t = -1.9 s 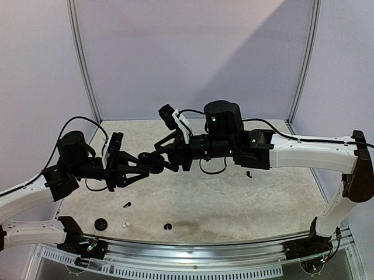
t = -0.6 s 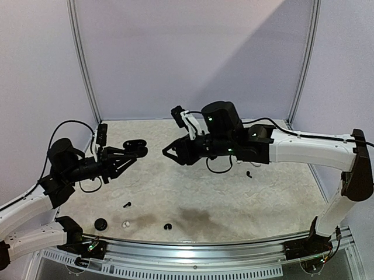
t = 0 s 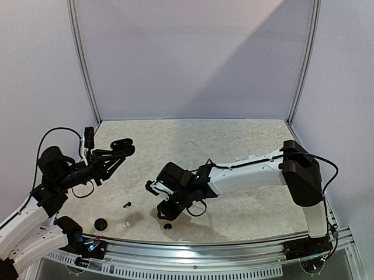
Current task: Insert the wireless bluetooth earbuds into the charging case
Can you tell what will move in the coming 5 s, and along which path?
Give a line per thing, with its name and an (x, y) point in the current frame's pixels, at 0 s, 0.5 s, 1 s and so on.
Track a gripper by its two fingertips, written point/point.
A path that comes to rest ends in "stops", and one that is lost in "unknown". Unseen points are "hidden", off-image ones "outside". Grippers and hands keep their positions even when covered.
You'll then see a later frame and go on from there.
black oval charging case: (123, 148) (125, 149) (126, 149) (126, 149) (126, 149) (127, 152) (133, 163) (133, 171) (134, 173) stops
black clip earbud: (168, 226) (168, 226) (168, 227) (169, 228) (171, 230) (173, 230) (149, 165) hidden hidden hidden hidden
robot's left gripper: (122, 153)/(124, 157) (125, 155)/(127, 158) (125, 155)/(127, 158) (125, 155)/(127, 158) (125, 155)/(127, 159) (126, 157)/(127, 161) (132, 167)/(132, 173) (139, 173)/(138, 180) (139, 175)/(138, 182) stops
robot's right gripper: (159, 217)/(165, 212) (162, 223)/(166, 219) (164, 224)/(168, 220) (166, 226)/(170, 222) (168, 228)/(170, 226) (171, 227)/(171, 227) (149, 164)/(150, 163) (124, 166)/(125, 165) (130, 167)/(131, 166) (131, 171)/(131, 170) (131, 176)/(133, 168)

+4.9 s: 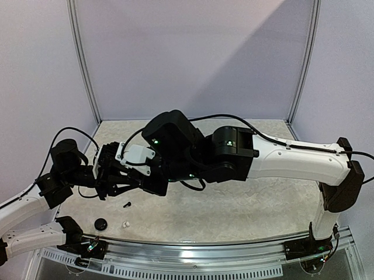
black oval charging case: (134, 176) (139, 174) (142, 173) (142, 175) (141, 174) (141, 175) (168, 169) (219, 163) (207, 187) (203, 184) (203, 184)
robot's left gripper: (140, 177)/(138, 184) (140, 175)/(139, 182) (140, 176)/(140, 183) (140, 174)/(140, 181) (141, 175)/(140, 181) (141, 177)/(139, 183) (144, 168)/(138, 193) (142, 166)/(142, 191) stops
robot's right gripper: (131, 176)/(133, 169) (127, 179)/(130, 168) (139, 138)/(148, 130) (142, 167)/(149, 159) (145, 178)/(156, 159) (142, 182)/(146, 175) (152, 169)/(156, 164) (223, 172)/(228, 172) (206, 188)/(210, 189) (203, 181)/(213, 182) (218, 153)/(234, 147)

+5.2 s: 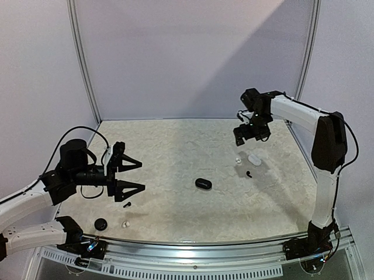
white oval charging case: (254, 160) (255, 159) (256, 159) (256, 159) hidden hidden hidden (141, 156) (142, 165) (143, 165) (155, 157)
robot's left gripper: (141, 165)/(144, 187) (143, 161)/(147, 183) (144, 162)/(148, 184) (141, 151)/(147, 168) (138, 143)/(139, 155) (136, 144)/(137, 152) (137, 148)/(137, 151) (138, 151)/(138, 154) (138, 159)/(137, 164) (138, 160)/(136, 166) (137, 165)/(134, 192)
robot's right gripper: (237, 145)/(256, 139) (247, 158)/(262, 152) (253, 163)/(260, 160) (253, 155)/(259, 150) (178, 138)/(185, 126) (144, 152)/(148, 137) (140, 161)/(143, 147) (139, 171)/(147, 140) (148, 165)/(156, 140) (143, 178)/(144, 172) (158, 167)/(160, 161)

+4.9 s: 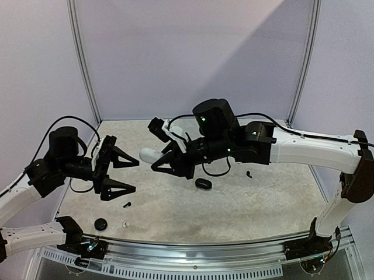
white oval charging case: (152, 156) (173, 165) (182, 168) (182, 169) (184, 170) (194, 170) (206, 170) (205, 167) (181, 153) (154, 149) (146, 157)
white clip earbud: (126, 224) (126, 224) hidden hidden hidden hidden hidden hidden hidden (157, 219) (157, 219)
robot's left gripper: (138, 163)/(135, 189) (123, 213)/(111, 229) (129, 220)/(114, 229) (130, 222)/(120, 227) (129, 224)/(122, 227) (145, 221)/(138, 222) (161, 219)/(152, 220) (170, 216)/(145, 219) (149, 185)/(133, 210) (138, 162)/(134, 184) (135, 156)/(132, 170)
robot's right gripper: (153, 168)/(155, 162) (177, 178)/(180, 174) (181, 178)/(184, 173) (181, 179)/(185, 175) (183, 180)/(186, 175) (191, 182)/(195, 177) (205, 180)/(209, 176) (207, 178)/(211, 174) (194, 165)/(198, 160) (156, 161)/(158, 154) (145, 171)/(146, 164)

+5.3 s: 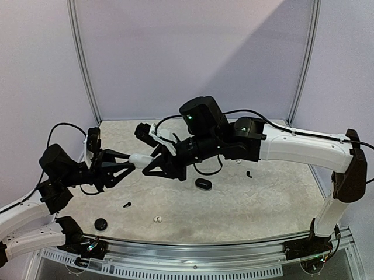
white oval charging case: (142, 162) (142, 164) (143, 168) (145, 173) (145, 175) (147, 169) (138, 159) (127, 150) (123, 145) stops
robot's left gripper: (135, 158)/(133, 166) (135, 160)/(134, 166) (135, 166)/(135, 173) (137, 172)/(136, 179) (137, 175)/(137, 182) (139, 170)/(139, 175) (120, 150)/(122, 151) stops
robot's right gripper: (144, 173)/(145, 167) (143, 175)/(146, 163) (144, 175)/(148, 161) (145, 177)/(149, 163) (147, 171)/(152, 158) (149, 152)/(156, 142) (154, 161)/(161, 156) (155, 211)/(160, 207) (156, 215)/(160, 211) (156, 219)/(160, 214) (156, 220)/(158, 218)

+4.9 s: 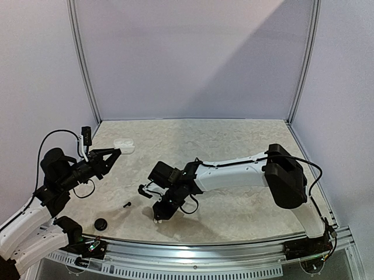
white oval charging case: (124, 146) (124, 147) (126, 148) (132, 157) (139, 169) (141, 173) (142, 172) (143, 170) (145, 168) (145, 166) (145, 164)
white clip earbud: (157, 220) (158, 221) (163, 216) (153, 193) (135, 163) (132, 163) (135, 169) (136, 168) (138, 167) stops
robot's left gripper: (117, 150)/(120, 151) (117, 151)/(120, 152) (118, 151)/(121, 153) (127, 155)/(128, 159) (133, 169)/(131, 176) (134, 171)/(132, 178) (134, 170)/(132, 177) (134, 169)/(133, 176) (134, 166)/(134, 172) (137, 166)/(137, 171) (136, 164)/(136, 169)
robot's right gripper: (156, 220)/(159, 217) (157, 221)/(157, 220) (159, 220)/(160, 219) (156, 160)/(157, 159) (128, 150)/(129, 149) (130, 161)/(130, 159) (134, 170)/(134, 169) (134, 173)/(136, 167) (132, 172)/(137, 159) (207, 94)/(216, 91) (246, 147)/(252, 146)

